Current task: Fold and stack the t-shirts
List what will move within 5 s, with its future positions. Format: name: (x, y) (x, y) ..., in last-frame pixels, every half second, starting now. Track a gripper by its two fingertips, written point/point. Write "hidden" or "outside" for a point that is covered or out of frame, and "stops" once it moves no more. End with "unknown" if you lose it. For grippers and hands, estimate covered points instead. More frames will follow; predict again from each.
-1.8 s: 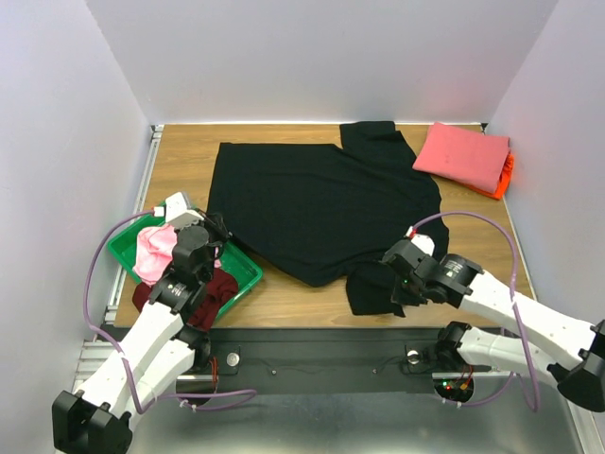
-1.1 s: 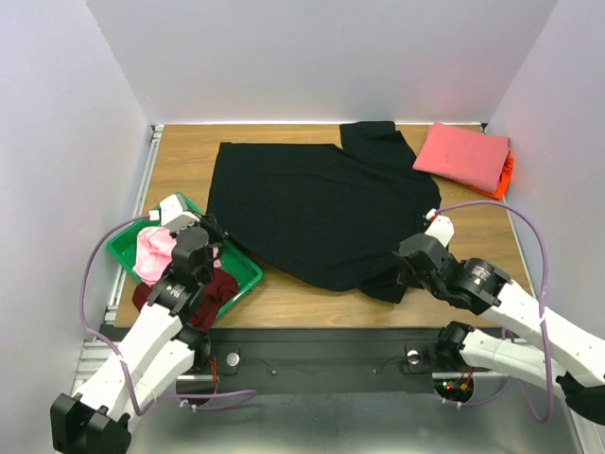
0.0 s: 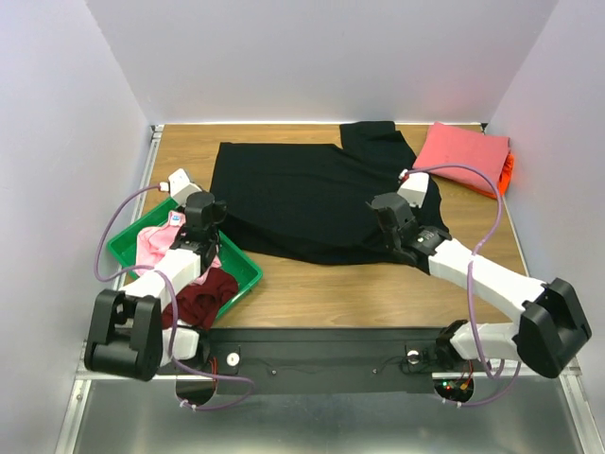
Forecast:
robot's left gripper: (209, 198)/(210, 198) (209, 193)/(209, 193) (209, 192)/(210, 191) (196, 179)/(219, 162) (275, 191)/(303, 189) (319, 213)/(344, 220) (322, 222)/(347, 229) (318, 228)/(342, 234) stops
robot's right gripper: (400, 212)/(400, 212) (397, 199)/(397, 199) (398, 196)/(398, 196) (397, 174)/(419, 180) (391, 196)/(409, 201) (387, 214)/(402, 219) (389, 221)/(399, 224) (390, 222)/(390, 222) (389, 211)/(402, 216) (388, 223)/(401, 228) (389, 230)/(394, 232)

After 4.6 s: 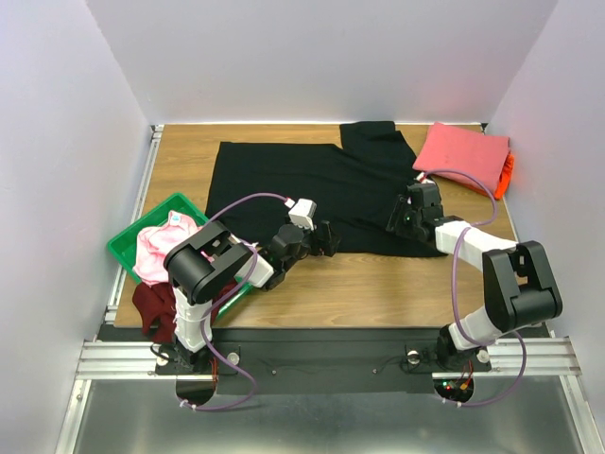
robot's left gripper: (316, 230)/(341, 236) (315, 230)/(340, 236) (314, 230)/(339, 235) (313, 230)/(338, 234) (312, 230)/(337, 234) (308, 230)/(334, 234) (307, 230)/(334, 234) (306, 231)/(332, 236) (303, 233)/(329, 238) (296, 222)/(323, 225) (276, 181)/(305, 179)
robot's right gripper: (387, 225)/(400, 229) (390, 231)/(391, 231) (388, 216)/(389, 216) (374, 187)/(375, 187) (361, 174)/(366, 175) (370, 176)/(389, 180) (417, 212)/(438, 222) (426, 222)/(440, 231) (430, 229)/(445, 237) (435, 227)/(455, 238) (414, 211)/(432, 220)

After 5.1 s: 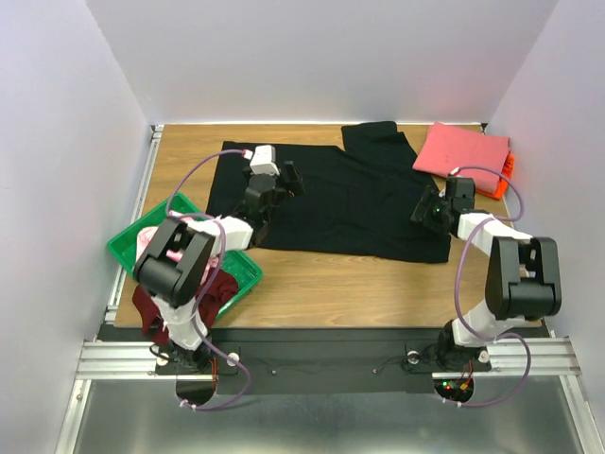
black t-shirt: (334, 197) (334, 196) (334, 199) (334, 200) (334, 200) (334, 200) (334, 200) (334, 201) (333, 206) (333, 213) (333, 213)
robot's left gripper: (273, 177)/(302, 174) (265, 192)/(291, 186) (262, 196)/(287, 190) (244, 125)/(271, 117) (221, 131)/(245, 121) (203, 128)/(226, 116) (211, 132)/(233, 120) (235, 153)/(256, 142) (231, 166)/(253, 156) (226, 179)/(249, 169) (220, 137)/(245, 126)
robot's right gripper: (409, 215)/(427, 224) (403, 214)/(421, 222) (402, 229)/(422, 238) (404, 180)/(427, 189) (390, 154)/(410, 162) (383, 123)/(401, 130) (370, 151)/(387, 157) (363, 166)/(381, 169) (366, 180)/(386, 182) (365, 193)/(384, 195) (370, 136)/(391, 140)

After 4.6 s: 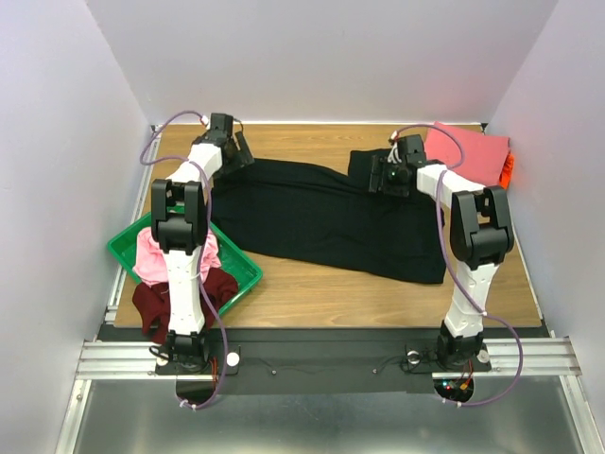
robot's left gripper: (225, 175)/(249, 165) (220, 138)/(244, 127) (218, 146)/(243, 135) (219, 147)/(244, 137) (218, 144)/(244, 134) (219, 162)/(242, 153) (211, 157)/(233, 148) (213, 162)/(233, 154) (215, 160)/(229, 154) (224, 158)/(226, 157) (229, 155)/(229, 155)
robot's right gripper: (365, 191)/(385, 194) (374, 137)/(395, 141) (389, 149)/(409, 153) (394, 147)/(414, 151) (402, 150)/(407, 151) (397, 161)/(397, 161) (393, 172)/(393, 172) (392, 179)/(392, 179) (391, 181)/(391, 181) (389, 181)/(389, 181) (390, 176)/(390, 176)

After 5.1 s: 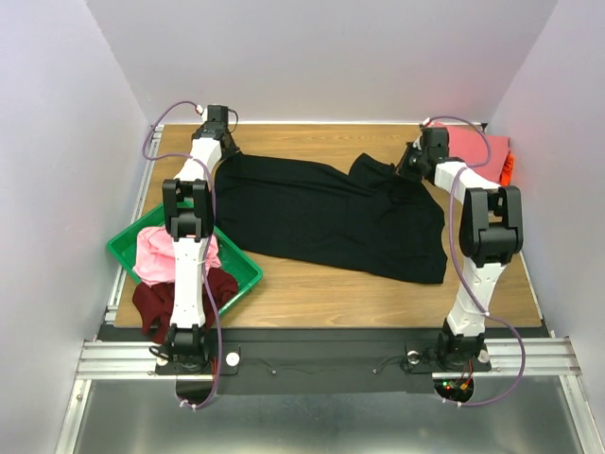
black t-shirt: (332, 215) (331, 213) (330, 213) (329, 216) (331, 225) (331, 227) (331, 229) (331, 229) (331, 229) (341, 226) (350, 224)
robot's left gripper: (230, 155)/(230, 155) (233, 150)/(233, 150) (227, 139)/(227, 139) (221, 157)/(221, 157) (211, 171)/(211, 171) (206, 184)/(206, 184) (189, 193)/(214, 187) (217, 162)/(243, 154) (236, 191)/(259, 181) (242, 182)/(265, 173) (261, 165)/(284, 157)
robot's right gripper: (392, 172)/(392, 172) (405, 149)/(405, 149) (414, 148)/(414, 148) (420, 178)/(420, 178) (433, 199)/(433, 199) (436, 217)/(436, 217) (435, 225)/(450, 232) (418, 201)/(433, 208) (395, 199)/(406, 205) (407, 202)/(417, 209) (420, 209)/(430, 216)

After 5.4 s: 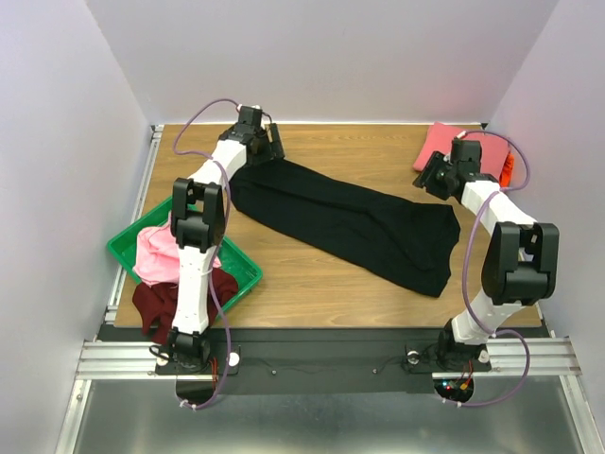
robot's left gripper: (259, 163)/(283, 156) (254, 152)/(278, 145) (249, 163)/(273, 155) (244, 162)/(268, 154) (241, 163)/(265, 155) (241, 163)/(265, 155) (240, 168)/(264, 160) (237, 169)/(261, 162) (234, 174)/(259, 167) stops
robot's right gripper: (413, 183)/(425, 190) (404, 194)/(415, 200) (402, 208)/(409, 212) (400, 216)/(400, 216) (399, 216)/(404, 219) (402, 219)/(403, 219) (391, 226)/(391, 226) (366, 240)/(366, 240) (346, 245)/(352, 247) (351, 225)/(372, 232) (387, 240)/(407, 249)

